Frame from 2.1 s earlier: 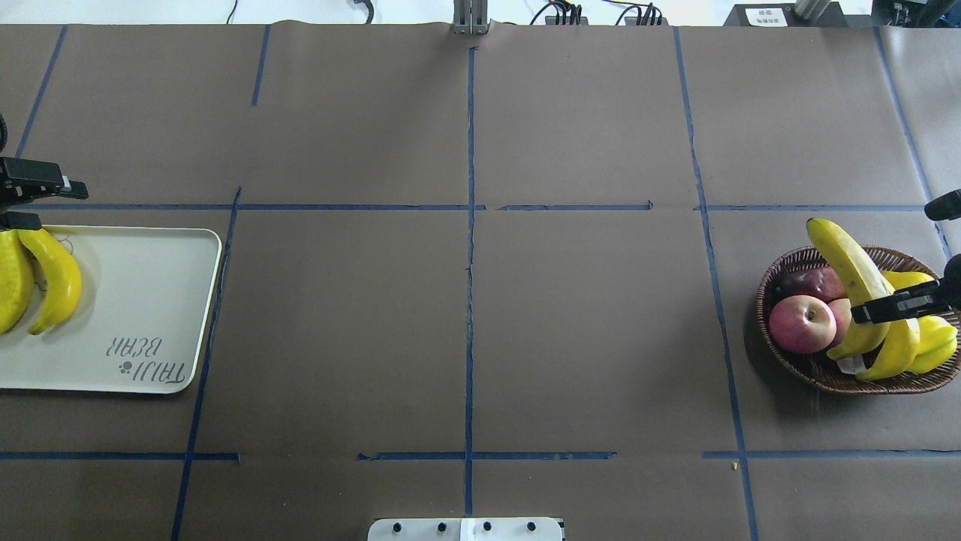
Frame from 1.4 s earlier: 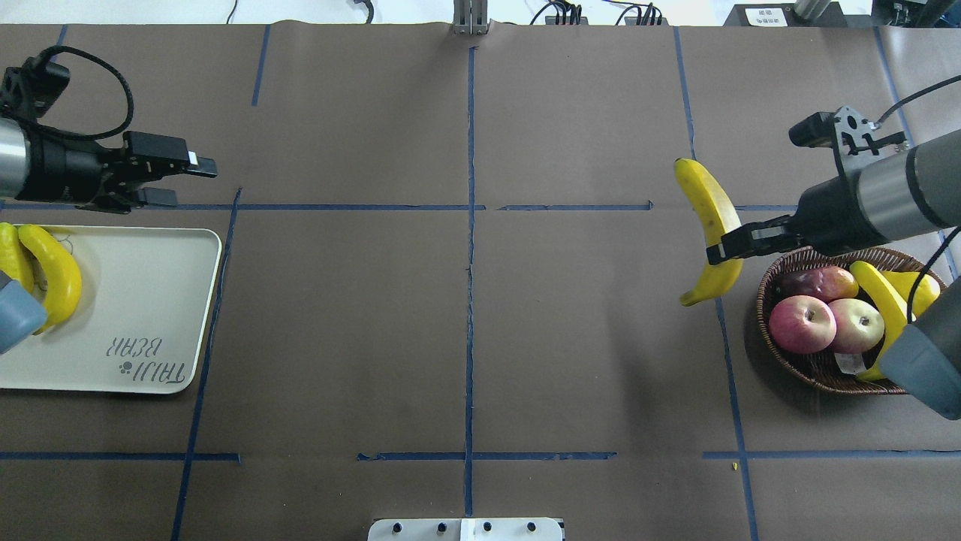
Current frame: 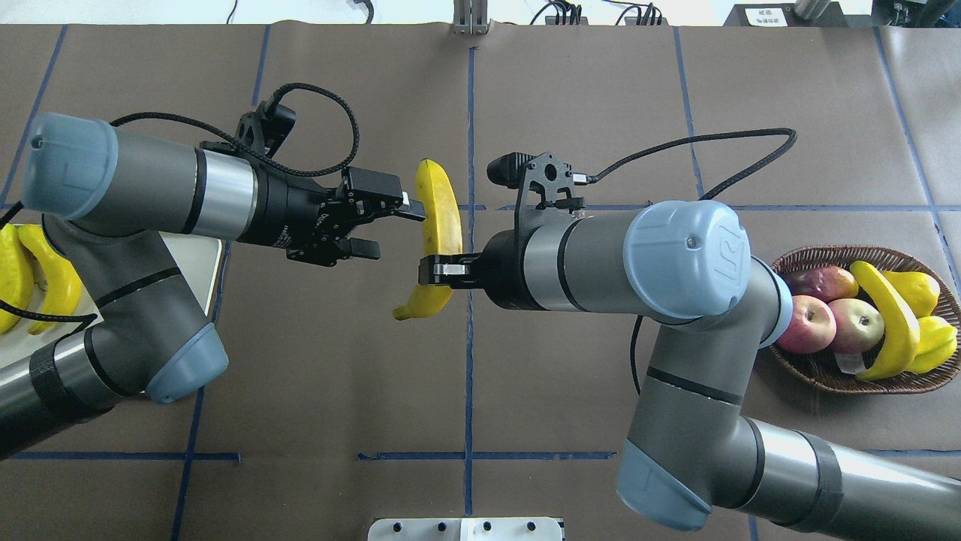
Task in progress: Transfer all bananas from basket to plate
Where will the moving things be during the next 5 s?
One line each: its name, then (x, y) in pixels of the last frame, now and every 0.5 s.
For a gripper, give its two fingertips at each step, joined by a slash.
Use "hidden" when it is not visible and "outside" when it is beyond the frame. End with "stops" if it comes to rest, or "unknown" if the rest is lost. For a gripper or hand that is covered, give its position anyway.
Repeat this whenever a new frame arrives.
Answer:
yellow banana: (438, 240) (414, 248) (409, 254) (407, 258) (405, 258) (379, 268) (277, 274) (181, 276) (112, 278) (97, 279) (97, 282)
robot's left gripper: (380, 250)/(421, 215) (391, 260)/(434, 226) (408, 260)/(439, 235) (419, 253)/(435, 240) (417, 246)/(431, 234) (390, 250)/(404, 238) (284, 257)/(298, 243) (175, 257)/(190, 242) (100, 255)/(117, 241) (87, 256)/(104, 244) (85, 258)/(103, 245)
robot's right gripper: (422, 274)/(449, 275) (398, 281)/(425, 282) (394, 287)/(422, 287) (393, 289)/(421, 289) (379, 287)/(442, 289) (405, 276)/(469, 279) (491, 255)/(549, 261) (560, 250)/(620, 249) (611, 268)/(670, 261) stops

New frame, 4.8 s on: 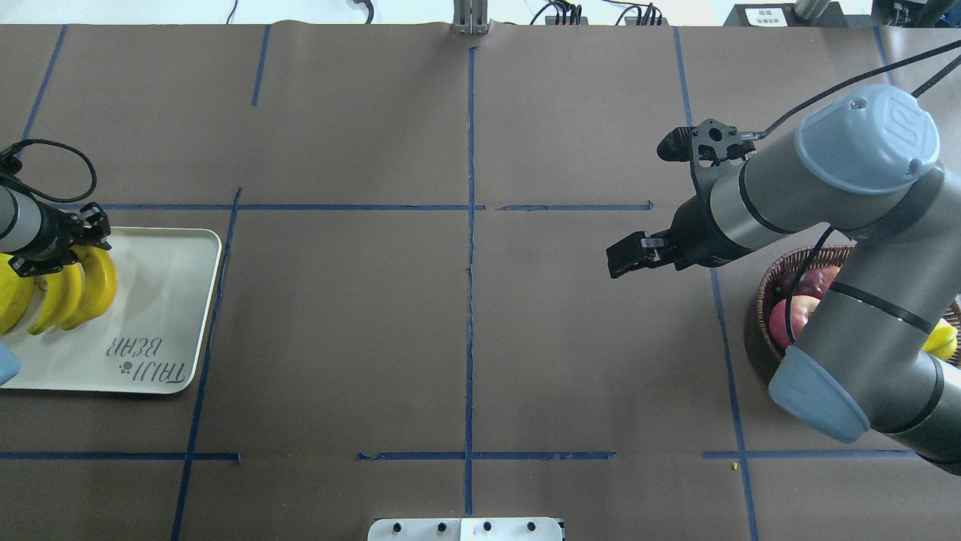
robot's left gripper: (86, 258)/(103, 246) (68, 262)/(105, 240) (52, 261)/(107, 231) (102, 270)/(157, 244) (117, 278)/(172, 253) stops
robot's right gripper: (613, 271)/(672, 264) (613, 270)/(672, 263) (645, 272)/(703, 265) (767, 300)/(823, 279) (853, 330)/(904, 303) (872, 336)/(921, 312) (888, 339)/(936, 323) (892, 341)/(939, 332) (893, 353)/(938, 344) (884, 360)/(927, 351) (879, 363)/(912, 354)

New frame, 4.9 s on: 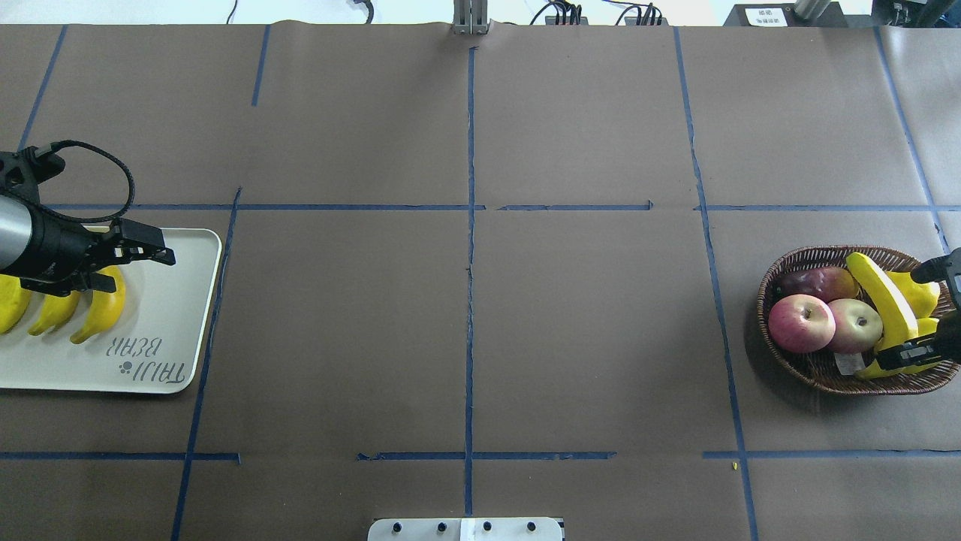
yellow banana: (890, 314) (886, 311) (889, 311) (890, 306) (894, 295) (877, 279) (852, 247) (761, 225) (617, 223) (519, 227) (472, 240)
robot's left gripper: (115, 284)/(171, 259) (114, 284)/(170, 260) (115, 284)/(170, 259) (116, 283)/(171, 258) (116, 283)/(172, 258) (116, 283)/(171, 258) (120, 282)/(175, 258) (165, 265)/(219, 241) (242, 253)/(293, 223) (316, 242)/(362, 198) (355, 236)/(396, 182)
robot's right gripper: (880, 363)/(915, 354) (877, 362)/(906, 354) (885, 361)/(912, 353) (891, 349)/(916, 342) (900, 331)/(924, 325) (881, 314)/(903, 309) (867, 287)/(887, 282) (768, 256)/(786, 252) (613, 254)/(633, 253) (512, 259)/(535, 260) (461, 275)/(485, 276)

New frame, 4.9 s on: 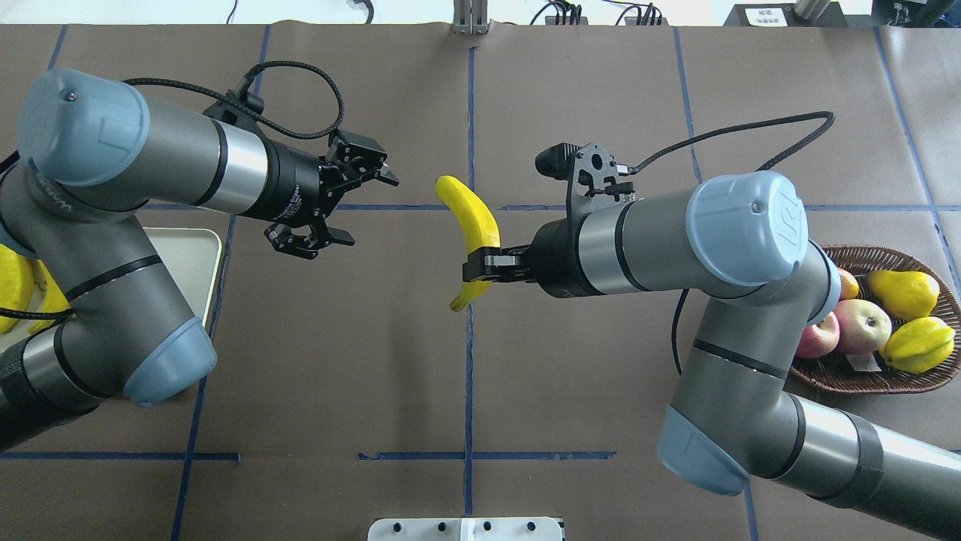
yellow banana: (475, 237) (454, 252) (444, 263) (442, 266) (441, 266) (436, 265) (404, 264) (325, 269) (230, 281) (188, 283) (156, 283)
robot's left gripper: (351, 237)/(392, 183) (379, 240)/(420, 185) (401, 259)/(443, 205) (414, 264)/(454, 214) (429, 254)/(450, 227) (432, 247)/(446, 230) (407, 248)/(420, 231) (320, 250)/(333, 234) (227, 266)/(241, 252) (146, 267)/(162, 255) (117, 272)/(134, 259)
robot's right gripper: (466, 272)/(491, 273) (445, 290)/(469, 290) (435, 295)/(460, 295) (433, 297)/(458, 297) (433, 298)/(458, 298) (422, 298)/(477, 296) (433, 295)/(493, 294) (508, 288)/(564, 290) (577, 279)/(634, 278) (608, 288)/(666, 282) (610, 288)/(668, 282)

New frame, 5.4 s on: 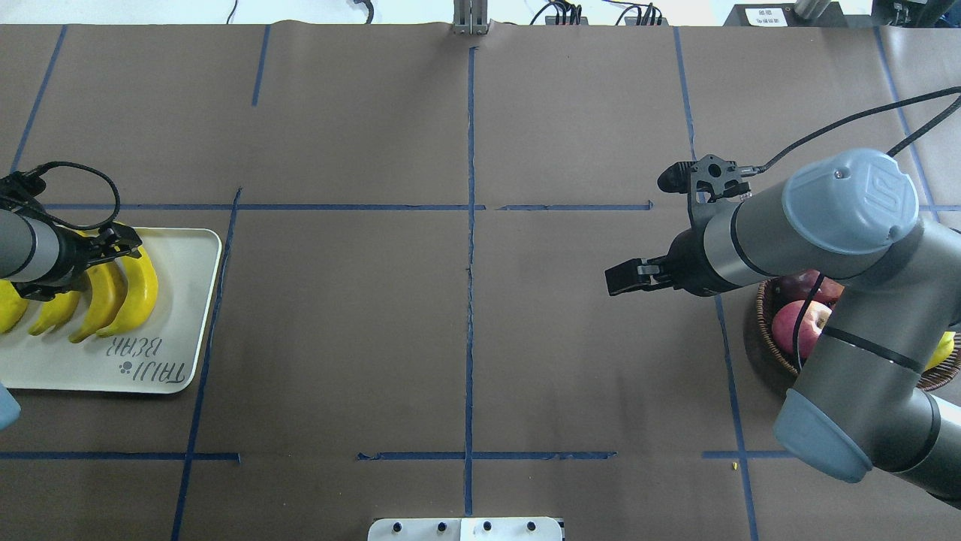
robot's left gripper: (84, 282)/(132, 254) (7, 277)/(70, 255) outside outside outside outside outside outside stops
robot's right gripper: (613, 288)/(671, 282) (680, 269)/(736, 261) (806, 256)/(860, 236) (918, 238)/outside outside outside outside stops

